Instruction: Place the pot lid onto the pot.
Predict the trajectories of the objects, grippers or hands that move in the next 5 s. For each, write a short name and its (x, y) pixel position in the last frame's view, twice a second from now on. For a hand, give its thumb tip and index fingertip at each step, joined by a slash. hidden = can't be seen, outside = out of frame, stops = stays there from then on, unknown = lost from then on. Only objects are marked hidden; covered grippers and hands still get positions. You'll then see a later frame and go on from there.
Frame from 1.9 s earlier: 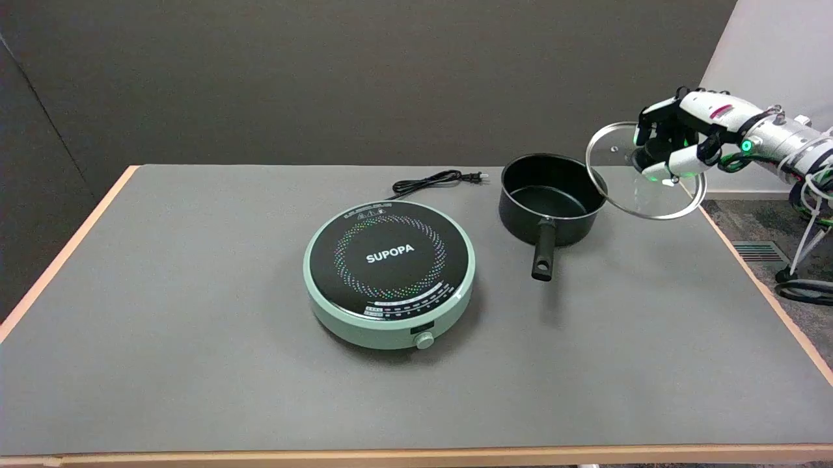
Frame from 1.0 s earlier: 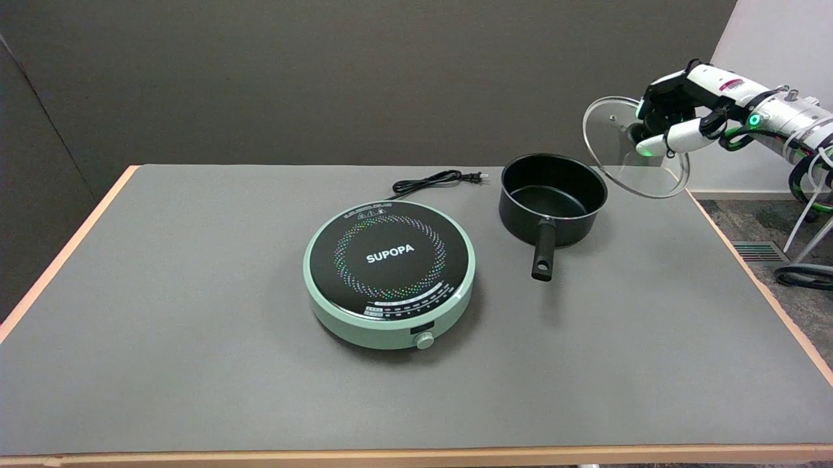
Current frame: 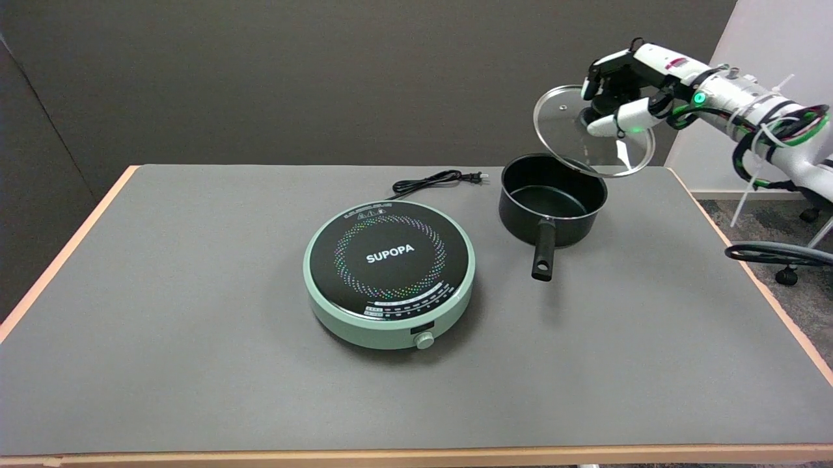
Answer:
glass pot lid with black knob: (595, 131) (564, 143) (558, 151) (563, 156) (566, 158) (568, 161) (566, 164) (562, 169) (561, 173) (560, 178) (557, 181)
white five-fingered robot hand: (588, 129)/(587, 112) (560, 142)/(554, 125) (552, 149)/(547, 133) (556, 156)/(550, 138) (559, 158)/(552, 141) (561, 161)/(553, 144) (559, 164)/(551, 146) (557, 167)/(548, 149) (556, 172)/(545, 152) (556, 175)/(544, 155) (552, 178)/(541, 157)

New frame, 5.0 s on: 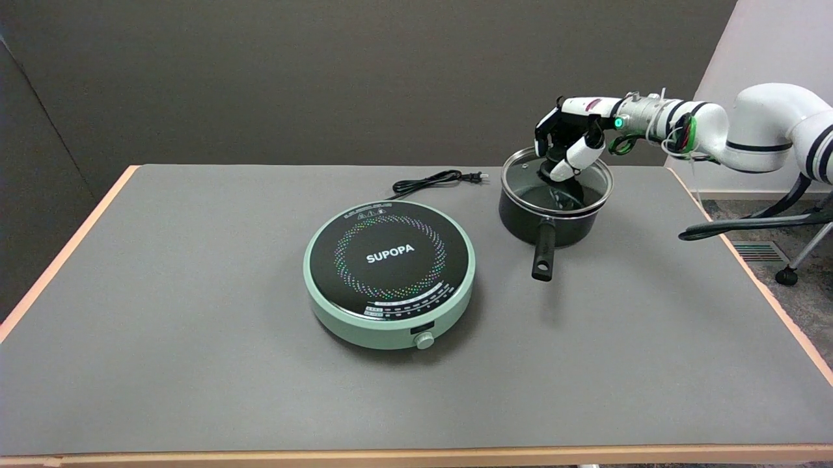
white five-fingered robot hand: (552, 178)/(541, 157) (549, 181)/(539, 161) (549, 181)/(539, 162) (550, 181)/(540, 161) (547, 181)/(538, 161) (550, 180)/(539, 161) (552, 180)/(542, 161) (552, 176)/(539, 160) (548, 172)/(534, 155) (544, 171)/(530, 149) (542, 168)/(526, 141)

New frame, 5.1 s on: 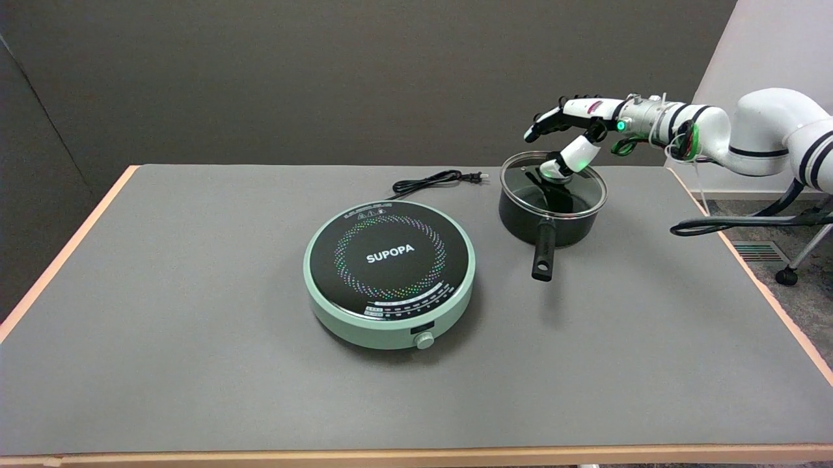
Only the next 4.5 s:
white five-fingered robot hand: (541, 168)/(526, 139) (519, 166)/(502, 124) (500, 178)/(480, 125) (491, 195)/(471, 139) (497, 199)/(474, 142) (502, 203)/(478, 146) (494, 187)/(481, 136) (485, 172)/(484, 126) (511, 133)/(521, 97) (575, 104)/(586, 102)

